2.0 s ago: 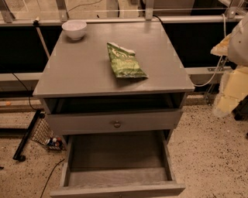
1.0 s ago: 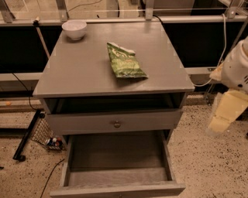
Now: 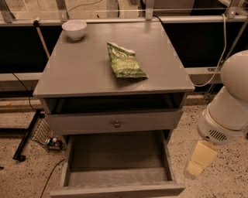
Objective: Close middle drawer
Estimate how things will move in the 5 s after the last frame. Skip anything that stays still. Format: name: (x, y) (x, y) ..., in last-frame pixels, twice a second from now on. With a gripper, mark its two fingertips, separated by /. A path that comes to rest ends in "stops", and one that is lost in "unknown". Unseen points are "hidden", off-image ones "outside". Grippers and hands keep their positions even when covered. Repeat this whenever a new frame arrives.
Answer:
robot gripper: (189, 177)/(202, 130) (186, 178)/(200, 134) (180, 180)/(194, 142) (174, 181)/(189, 149) (171, 183)/(185, 156) (169, 191)/(183, 165) (167, 196)/(181, 175) (166, 196)/(180, 177) (166, 196)/(180, 180) (167, 196)/(181, 183) (167, 196)/(180, 186)

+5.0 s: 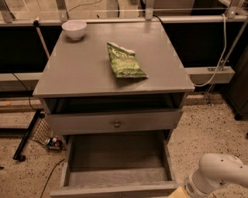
gray wooden drawer with knob: (117, 166) (117, 166) (117, 166) (117, 166) (117, 166) (117, 166) (117, 166) (117, 162) (117, 159) (117, 158) (117, 155)
robot gripper: (167, 196)/(180, 186) (167, 196)/(180, 186) (167, 196)/(179, 187) (168, 196)/(179, 188) (167, 196)/(177, 187) (165, 196)/(175, 186) (162, 196)/(172, 186) (158, 194)/(167, 182) (153, 191)/(161, 178) (151, 188)/(159, 177) (148, 183)/(156, 172)

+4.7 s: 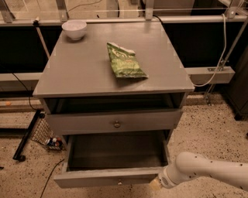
gray wooden drawer with knob: (117, 158) (117, 154) (117, 151) (117, 147) (117, 144) (117, 144) (117, 143) (117, 141) stops
robot gripper: (150, 188)/(158, 176) (147, 180)/(155, 170) (144, 173)/(152, 164) (140, 166)/(148, 158) (136, 157)/(144, 151) (136, 157)/(144, 151) (138, 154)/(145, 148) (140, 150)/(147, 144) (142, 148)/(148, 143) (143, 148)/(149, 142) (148, 149)/(154, 143)

